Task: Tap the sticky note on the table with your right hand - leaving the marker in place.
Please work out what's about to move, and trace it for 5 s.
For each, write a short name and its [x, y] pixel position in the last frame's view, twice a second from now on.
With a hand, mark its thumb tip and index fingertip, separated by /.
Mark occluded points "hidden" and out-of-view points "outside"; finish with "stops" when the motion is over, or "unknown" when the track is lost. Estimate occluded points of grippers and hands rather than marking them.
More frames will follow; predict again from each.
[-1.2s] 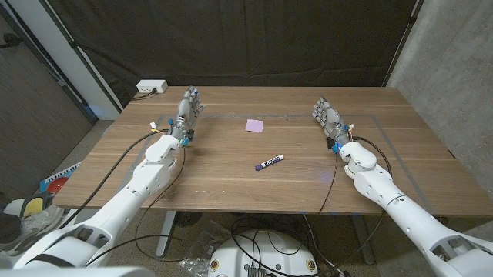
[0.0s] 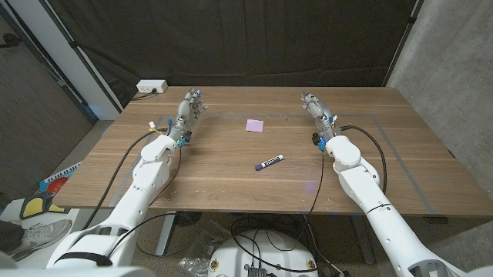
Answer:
left robot hand: [192, 95]/[193, 88] [189, 97]/[190, 89] [188, 99]/[190, 91] [187, 100]/[190, 92] [186, 100]/[189, 92] [185, 101]/[188, 93] [184, 101]/[187, 93] [183, 102]/[186, 93] stops
right robot hand: [307, 102]/[303, 93] [296, 99]/[293, 90] [285, 97]/[284, 89] [272, 100]/[274, 92] [262, 105]/[265, 97] [254, 112]/[258, 103] [250, 117]/[254, 109] [249, 122]/[254, 114] [250, 126]/[255, 119] [250, 127]/[255, 122] [245, 128]/[252, 123]

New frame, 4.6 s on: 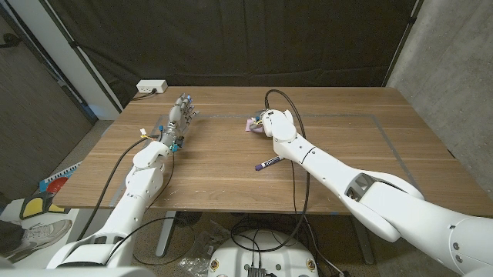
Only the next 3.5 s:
right robot hand: [250, 128]/[255, 122] [244, 128]/[251, 123] [239, 129]/[249, 124] [237, 128]/[249, 124] [240, 128]/[250, 123] [248, 127]/[254, 121] [253, 124]/[258, 116] [250, 113]/[255, 106]

